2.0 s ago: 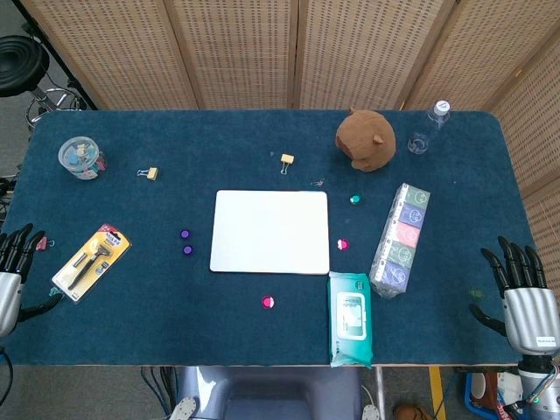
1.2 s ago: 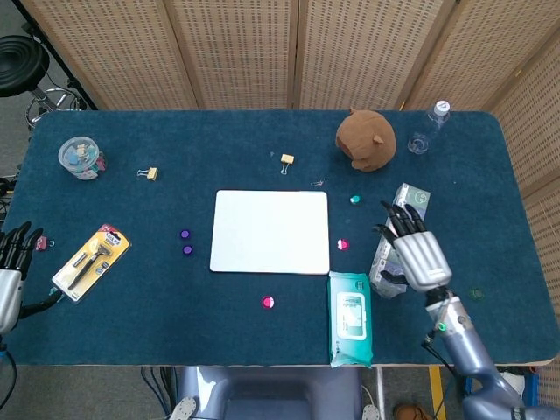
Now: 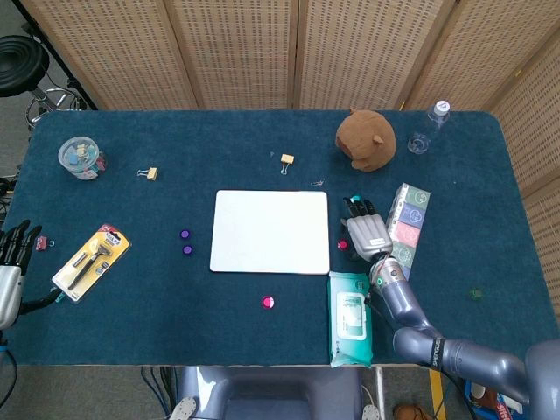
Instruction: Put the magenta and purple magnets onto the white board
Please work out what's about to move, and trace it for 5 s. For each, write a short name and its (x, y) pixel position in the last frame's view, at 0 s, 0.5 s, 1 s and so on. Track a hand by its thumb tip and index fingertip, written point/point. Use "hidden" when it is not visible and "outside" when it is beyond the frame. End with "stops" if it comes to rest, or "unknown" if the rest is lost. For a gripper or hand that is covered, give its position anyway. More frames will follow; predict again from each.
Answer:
magenta magnet: (343, 244) (343, 244) (343, 244) (336, 243) (313, 244) (295, 246) hidden (295, 247) stops
left robot hand: (60, 291)/(40, 227) (59, 289)/(39, 226) (58, 289)/(38, 225) (58, 289)/(38, 225) (57, 289)/(36, 225) (54, 289)/(32, 225) (54, 289)/(32, 225) (54, 290)/(32, 225) stops
right robot hand: (351, 256)/(341, 225) (348, 254)/(341, 227) (346, 251)/(340, 235) (338, 250)/(333, 236) (314, 251)/(310, 237) (296, 260)/(290, 243) (293, 292)/(278, 262) (263, 321)/(248, 296) (264, 311)/(251, 290) (267, 310)/(257, 291) (270, 308)/(262, 294)

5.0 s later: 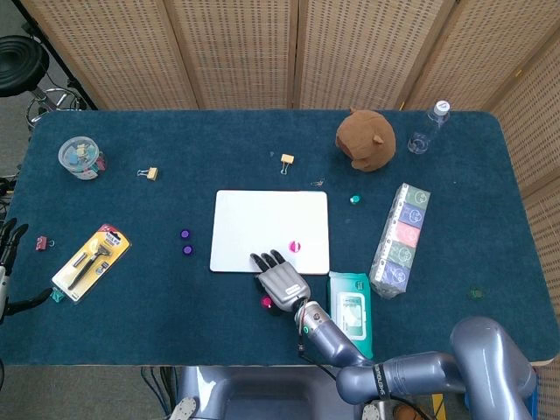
magenta magnet: (267, 301) (263, 292) (274, 271) (289, 264) stops
left robot hand: (51, 289)/(27, 225) (50, 289)/(26, 224) (50, 289)/(26, 224) (51, 289)/(27, 225) (55, 289)/(33, 225) (73, 290)/(61, 226) (109, 281)/(115, 219) (152, 273)/(170, 225) (176, 262)/(189, 231) (185, 260)/(196, 236) (185, 258)/(193, 239)
right robot hand: (270, 308)/(262, 294) (266, 299)/(259, 285) (278, 278)/(271, 264) (292, 271)/(287, 256) (309, 273)/(302, 250) (393, 285)/(387, 236) (454, 302)/(457, 240) (474, 306)/(486, 244) stops

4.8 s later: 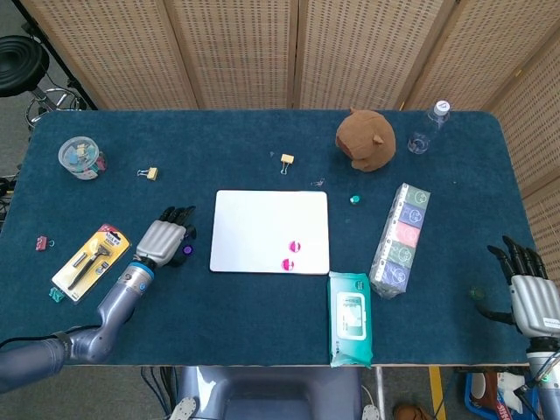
purple magnet: (187, 250) (188, 249) (191, 250) (215, 251) (235, 258) stops
left robot hand: (185, 258)/(194, 237) (186, 257)/(192, 242) (188, 257)/(193, 244) (211, 258)/(219, 245) (232, 265)/(241, 250) (231, 262)/(250, 219) (207, 250)/(219, 215) (191, 242)/(198, 217) (185, 241)/(191, 222) (183, 241)/(187, 225) (182, 240)/(185, 228)

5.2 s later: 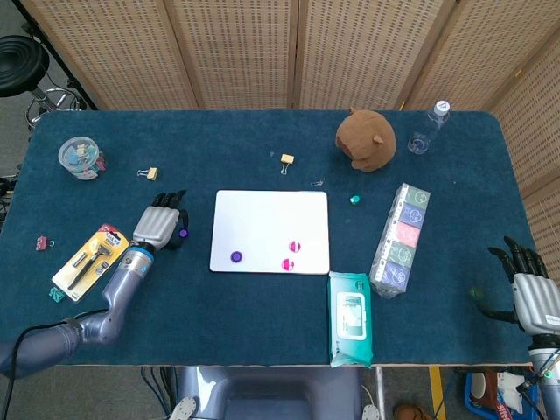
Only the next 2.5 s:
purple magnet: (183, 233) (213, 232) (242, 241) (245, 238) stops
left robot hand: (182, 240)/(185, 228) (210, 240)/(215, 226) (240, 248)/(246, 234) (241, 245)/(247, 232) (244, 245)/(252, 226) (246, 245)/(258, 216)

